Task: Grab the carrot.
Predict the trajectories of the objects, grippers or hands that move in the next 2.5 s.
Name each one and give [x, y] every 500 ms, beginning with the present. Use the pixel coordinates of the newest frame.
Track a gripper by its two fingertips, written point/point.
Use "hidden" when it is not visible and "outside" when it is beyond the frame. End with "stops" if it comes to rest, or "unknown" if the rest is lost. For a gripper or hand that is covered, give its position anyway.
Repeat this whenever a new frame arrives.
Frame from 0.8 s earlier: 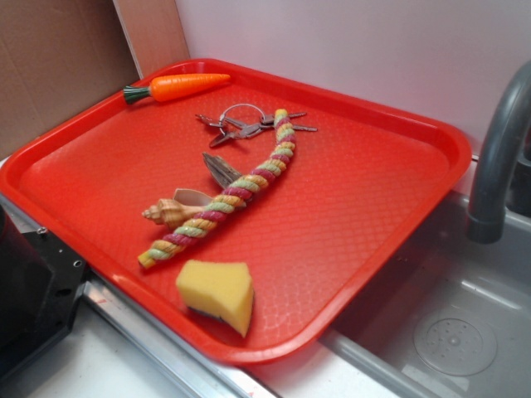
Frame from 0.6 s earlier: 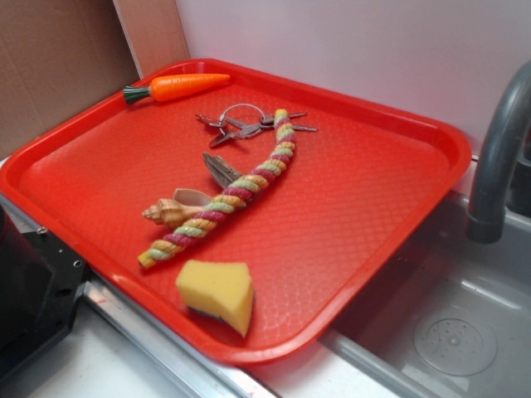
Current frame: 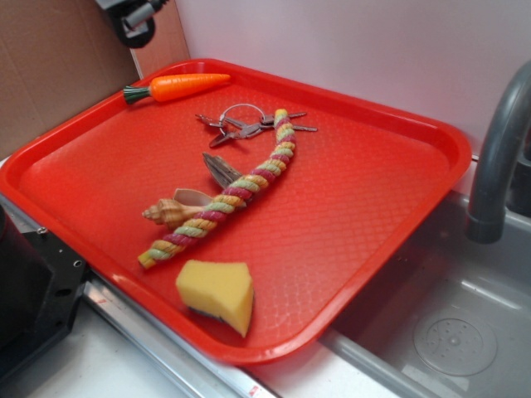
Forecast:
robot's right gripper: outside/[127, 30] outside/[140, 34] [150, 18]/[172, 57] [192, 50]/[200, 90] [183, 59]/[192, 91] [180, 84]/[191, 111]

